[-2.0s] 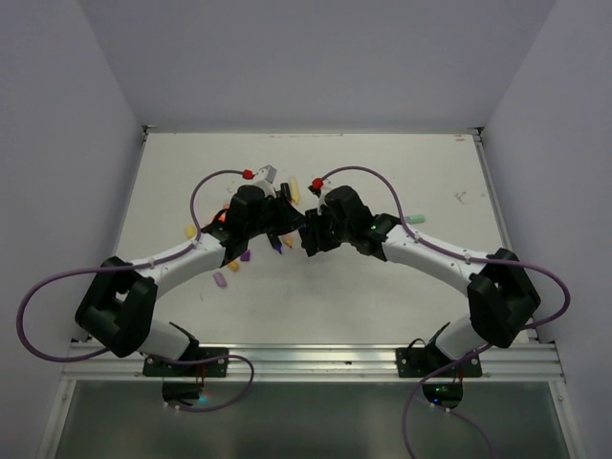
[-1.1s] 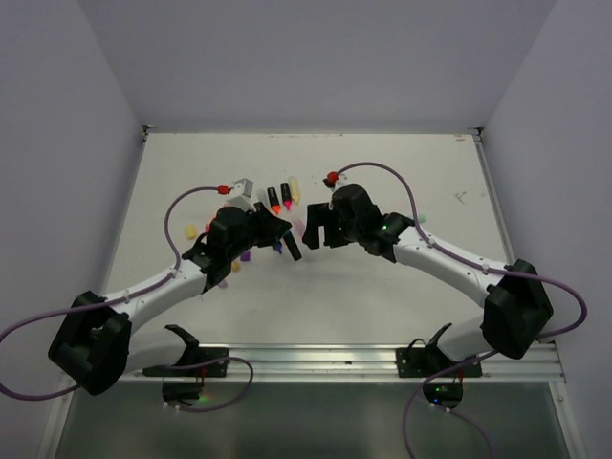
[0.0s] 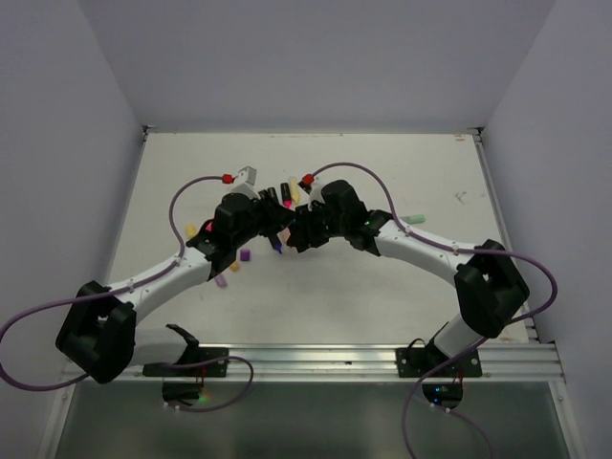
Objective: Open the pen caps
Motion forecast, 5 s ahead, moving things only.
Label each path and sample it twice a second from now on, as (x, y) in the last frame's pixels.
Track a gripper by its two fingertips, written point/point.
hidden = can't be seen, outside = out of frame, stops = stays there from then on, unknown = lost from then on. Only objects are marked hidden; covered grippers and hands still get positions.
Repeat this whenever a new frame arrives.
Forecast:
black highlighter with blue tip: (295, 228) (291, 217) (291, 226) (297, 253) (308, 236) (316, 225) stops
blue cap: hidden (287, 206) (274, 196) (234, 169) hidden hidden (207, 282) stops
robot's left gripper: (291, 214)/(295, 213) (286, 203)/(290, 201) (283, 198)/(286, 196) (225, 162)/(228, 159) (200, 225)/(203, 222) (196, 269)/(200, 266) (199, 282)/(208, 273) (192, 274)/(212, 255) (198, 252)/(218, 234) (207, 245)/(227, 230) (211, 248)/(230, 234)
robot's right gripper: (289, 242)/(295, 240) (288, 233)/(293, 230) (284, 228)/(290, 226) (297, 275)/(303, 272) (316, 223)/(322, 221) (315, 227)/(321, 225) (309, 227)/(321, 224) (314, 220)/(332, 218) (386, 191)/(407, 201) (389, 206)/(411, 214) (383, 223)/(403, 230)

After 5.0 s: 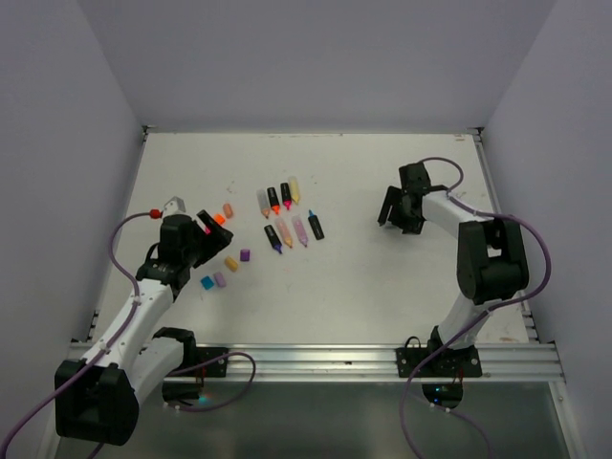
pastel green highlighter: (404, 220) hidden (406, 214) (406, 214) (403, 217) (391, 226) (372, 231) (348, 229) (342, 228) stops
pastel green cap: hidden hidden (415, 223) (415, 223) (409, 227) (392, 239) (372, 244) (349, 242) (344, 241) stops
robot's left gripper: (211, 248)/(230, 234) (212, 247)/(231, 234) (216, 247)/(235, 234) (218, 244)/(237, 232) (220, 245)/(239, 233) (237, 246)/(255, 237) (281, 246)/(296, 245) (317, 245)/(332, 246) (324, 239)/(339, 240) (311, 237)/(327, 237) (321, 240)/(337, 241)
robot's right gripper: (381, 224)/(402, 231) (368, 200)/(387, 206) (381, 187)/(403, 190) (386, 203)/(408, 206) (396, 207)/(406, 209) (391, 210)/(397, 210) (369, 221)/(375, 223) (346, 208)/(352, 210) (335, 211)/(341, 213) stops

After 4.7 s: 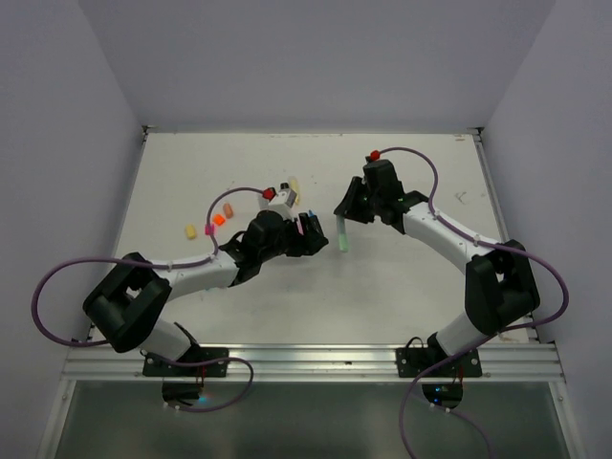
pastel green highlighter: (341, 230) (339, 230) (336, 230) (336, 231) (336, 232) (335, 234) (342, 217) (354, 194) (348, 221) (340, 240) (332, 260)
robot's left gripper: (311, 240)/(327, 240) (326, 244)/(341, 245) (332, 244)/(347, 245) (337, 247)/(347, 247) (339, 247)/(343, 247) (338, 247)/(342, 247) (334, 250)/(339, 250) (325, 260)/(328, 260) (287, 269)/(292, 268) (267, 280)/(271, 279) (265, 281)/(275, 278)
robot's right gripper: (336, 212)/(342, 214) (333, 214)/(339, 216) (332, 213)/(337, 215) (332, 213)/(337, 215) (331, 212)/(336, 214) (327, 218)/(334, 220) (328, 219)/(334, 220) (368, 167)/(374, 171) (340, 213)/(347, 214) (317, 254)/(324, 253) (318, 260)/(331, 257)

